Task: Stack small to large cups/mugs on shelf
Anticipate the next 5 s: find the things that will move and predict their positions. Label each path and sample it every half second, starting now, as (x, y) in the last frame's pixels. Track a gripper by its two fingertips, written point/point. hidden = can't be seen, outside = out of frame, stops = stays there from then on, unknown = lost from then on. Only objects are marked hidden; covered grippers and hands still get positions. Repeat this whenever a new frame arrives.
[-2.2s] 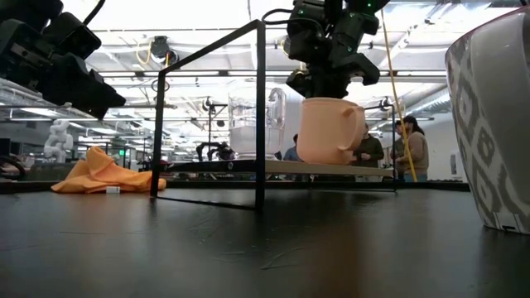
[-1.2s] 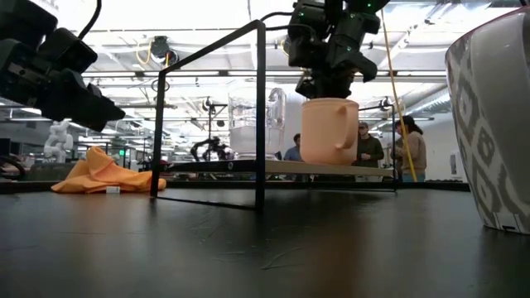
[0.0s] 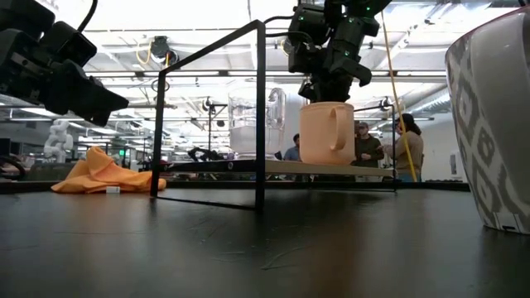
right gripper: (325, 122)/(321, 122) (326, 122)/(320, 122) (328, 121)/(317, 121) (324, 113)/(312, 113) (328, 66)/(318, 68) (365, 12)/(353, 9) (369, 3)/(365, 2) outside outside (437, 18)/(441, 16) (437, 25)/(441, 23)

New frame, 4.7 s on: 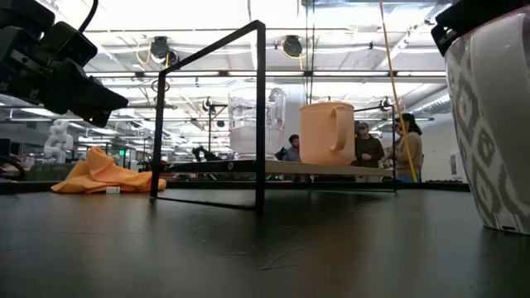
left gripper: (128, 103)/(124, 101) (128, 103)/(124, 101) (128, 103)/(124, 101) (140, 58)/(137, 56) (152, 13)/(149, 11) (178, 5)/(176, 3) (209, 7)/(206, 5) (237, 8)/(234, 6) (256, 9)/(253, 6) (276, 9)/(272, 6) (293, 9)/(290, 6)
right gripper: (437, 18)/(441, 16) (437, 29)/(441, 27) (432, 46)/(436, 44) (432, 49)/(436, 47) (431, 53)/(435, 51) (430, 47)/(434, 45) (429, 39)/(434, 37) (429, 32)/(433, 30) stops

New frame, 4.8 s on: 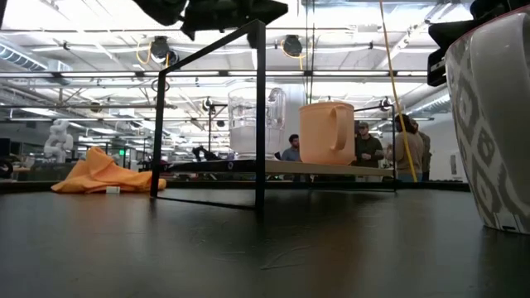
left gripper: (287, 9)/(284, 7) (302, 8)/(298, 6) (316, 7)/(313, 5) (319, 33)/(316, 32) (310, 58)/(307, 57) (310, 68)/(306, 67) (311, 74)/(307, 73) (312, 84)/(309, 83) (315, 95)/(312, 94) (319, 92)/(316, 91) (315, 95)/(315, 93)
right gripper: (429, 30)/(433, 28) (429, 31)/(433, 29) (428, 31)/(432, 30) (428, 34)/(432, 33) (428, 36)/(432, 34) (427, 38)/(431, 36) (426, 40)/(430, 38) (426, 41)/(430, 40) (426, 42)/(430, 40) (426, 45)/(430, 43) (426, 47)/(430, 45)

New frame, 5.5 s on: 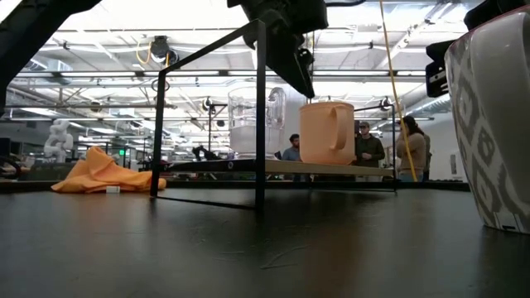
peach plastic mug: (327, 133) (327, 133) (327, 133) (327, 133) (324, 133) (322, 133) (320, 134) (316, 134) (311, 134) (307, 134) (307, 133)
left gripper: (311, 98)/(314, 96) (317, 93)/(321, 91) (309, 108)/(320, 106) (306, 108)/(319, 107) (304, 125)/(316, 119) (307, 126)/(316, 120) (313, 127)/(316, 122) (313, 125)/(312, 122) (309, 125)/(308, 122) (305, 125)/(304, 122) (305, 124)/(303, 121)

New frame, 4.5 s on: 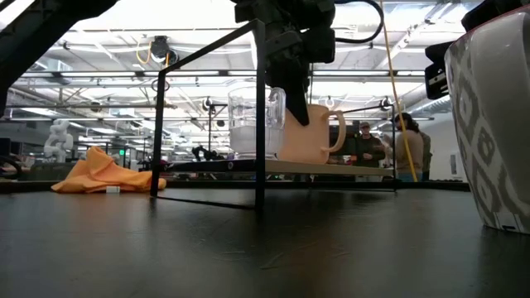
left gripper: (305, 125)/(304, 122) (305, 124)/(303, 121) (302, 127)/(301, 123) (300, 128)/(299, 124) (301, 126)/(301, 122) (301, 124)/(303, 120) (305, 115)/(307, 112) (312, 98)/(314, 95) (301, 28)/(296, 26) (296, 18)/(292, 16) (296, 19)/(291, 17)

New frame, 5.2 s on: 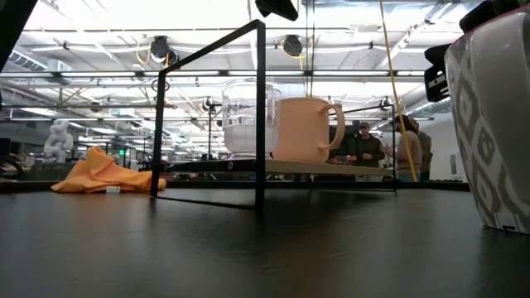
left gripper: (296, 19)/(291, 17) (293, 14)/(289, 12) (291, 12)/(287, 9) outside outside outside outside (149, 39)/(147, 35) (145, 69)/(144, 64) (143, 81)/(142, 76) (143, 81)/(142, 76)

